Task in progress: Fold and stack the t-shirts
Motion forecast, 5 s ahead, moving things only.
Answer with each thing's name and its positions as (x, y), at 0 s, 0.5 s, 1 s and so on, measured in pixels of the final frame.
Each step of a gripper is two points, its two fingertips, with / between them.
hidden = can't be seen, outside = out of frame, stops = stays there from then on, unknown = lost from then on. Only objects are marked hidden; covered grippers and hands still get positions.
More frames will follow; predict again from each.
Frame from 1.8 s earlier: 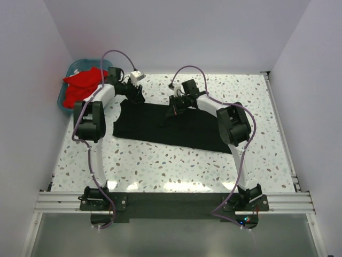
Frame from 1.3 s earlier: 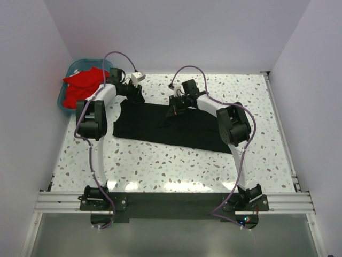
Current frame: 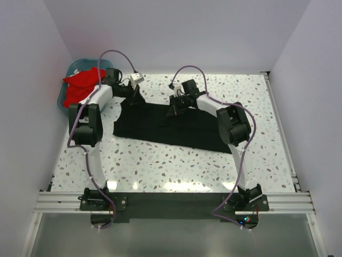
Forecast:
black t-shirt: (177, 127) (177, 127) (178, 126) (178, 127) (180, 128) (179, 124) (179, 124) (176, 129) (172, 136) (170, 135) (169, 130)
robot's left gripper: (145, 101)/(145, 101) (145, 123)/(145, 123) (141, 119)/(142, 123) (136, 114)/(142, 118) (141, 125)/(144, 126) (148, 88)/(155, 93) (147, 84)/(155, 89) (144, 110)/(151, 113) (148, 111)/(154, 114) (151, 106)/(157, 109) (154, 99)/(160, 103)
robot's right gripper: (167, 116)/(167, 116) (168, 115)/(168, 115) (168, 114)/(170, 114) (200, 103)/(202, 102) (223, 123)/(223, 123) (202, 156)/(202, 156) (199, 144)/(199, 144) (193, 157)/(193, 157) (177, 160)/(177, 159) (181, 121)/(181, 121) (186, 113)/(186, 113)

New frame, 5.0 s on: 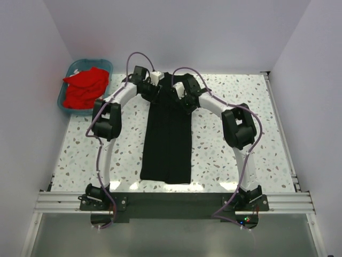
black t-shirt: (169, 129) (169, 127) (169, 127) (169, 127) (169, 127) (169, 128) (169, 126) (169, 118) (169, 113) stops
robot's left gripper: (154, 99)/(160, 102) (146, 96)/(158, 102) (135, 104)/(139, 123) (145, 172)/(139, 186) (149, 169)/(143, 180) (147, 174)/(146, 175) (147, 171)/(146, 171) (151, 132)/(151, 133) (152, 115)/(152, 116) (151, 112)/(151, 113) (152, 125)/(152, 126)
robot's right gripper: (186, 112)/(186, 112) (184, 109)/(190, 104) (187, 133)/(191, 121) (193, 189)/(189, 179) (188, 184)/(185, 176) (185, 178)/(185, 178) (186, 175)/(186, 175) (187, 139)/(187, 139) (187, 119)/(187, 119) (184, 116)/(184, 116) (185, 120)/(185, 120)

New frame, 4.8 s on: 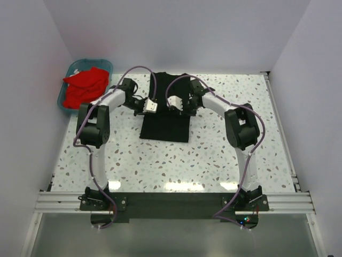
black t-shirt: (167, 108) (168, 116) stops
robot's left gripper: (151, 115)/(151, 115) (153, 131)/(153, 131) (152, 118)/(152, 119) (148, 109)/(149, 119) (140, 111)/(142, 122) (153, 129)/(153, 137) (155, 114)/(157, 119) (153, 111)/(154, 117) (152, 108)/(154, 113) (142, 99)/(146, 110) (151, 142)/(151, 155)
robot's right gripper: (184, 116)/(184, 116) (187, 126)/(187, 126) (183, 117)/(183, 117) (184, 118)/(184, 110) (191, 113)/(192, 108) (185, 133)/(185, 132) (178, 123)/(178, 123) (177, 111)/(177, 111) (177, 110)/(178, 109) (182, 106)/(185, 99) (192, 147)/(192, 142)

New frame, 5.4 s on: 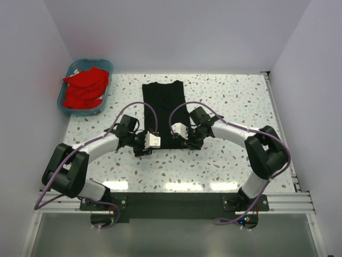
black t-shirt: (167, 116) (165, 111) (163, 109) (164, 121) (164, 133) (164, 132) (162, 150) (161, 153) stops
robot's left gripper: (151, 142)/(150, 154) (150, 148)/(150, 149) (146, 123)/(146, 123) (144, 145)/(144, 145) (143, 129)/(143, 129) (147, 121)/(147, 121) (144, 139)/(144, 140) (152, 130)/(151, 139) (162, 136)/(160, 145) (161, 144)/(161, 145) (162, 138)/(162, 139)
robot's right gripper: (190, 149)/(190, 144) (189, 146)/(189, 146) (188, 124)/(188, 124) (190, 139)/(190, 139) (188, 128)/(188, 128) (184, 124)/(184, 124) (184, 142)/(184, 142) (177, 127)/(178, 126) (167, 131)/(168, 130) (164, 134)/(165, 134) (164, 136)/(164, 136)

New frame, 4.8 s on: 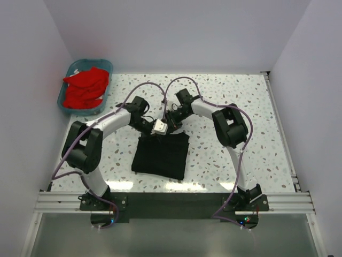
black t-shirt: (161, 155) (162, 153) (163, 150) (163, 150) (162, 149) (162, 149) (162, 149) (163, 148) (164, 146) (166, 138) (168, 128)
robot's left gripper: (161, 141)/(161, 142) (163, 135)/(163, 135) (164, 128)/(164, 129) (163, 128)/(163, 128) (162, 128)/(162, 129) (156, 106)/(157, 116) (146, 113)/(147, 123) (146, 122)/(147, 129) (148, 125)/(148, 125) (152, 117)/(152, 117) (149, 105)/(152, 109)
robot's right gripper: (164, 135)/(164, 135) (164, 136)/(164, 136) (164, 137)/(165, 136) (164, 137)/(165, 136) (165, 136)/(166, 136) (170, 121)/(174, 119) (182, 125)/(186, 122) (187, 134)/(190, 132) (191, 131)/(191, 131) (194, 122)/(194, 122) (191, 114)/(196, 108)

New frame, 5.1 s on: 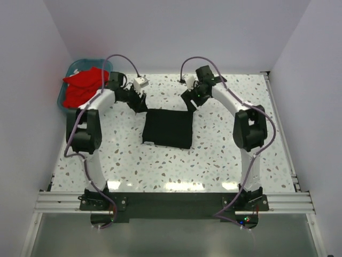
black t-shirt: (168, 128) (168, 128) (168, 128) (168, 128) (169, 128) (174, 126) (177, 125) (211, 118) (247, 110) stops
robot's left gripper: (143, 103)/(149, 110) (162, 133)/(164, 137) (155, 138)/(156, 135) (151, 136)/(152, 137) (149, 145)/(152, 144) (129, 104)/(142, 112) (119, 107)/(135, 111) (119, 107)/(135, 112) (120, 103)/(135, 109) stops
robot's right gripper: (189, 111)/(197, 103) (162, 141)/(168, 138) (178, 143)/(183, 146) (181, 136)/(186, 137) (184, 139)/(189, 140) (181, 117)/(192, 112) (168, 132)/(180, 124) (211, 118)/(223, 113) (243, 116)/(253, 110) (245, 107)/(259, 103) (240, 133)/(256, 133)

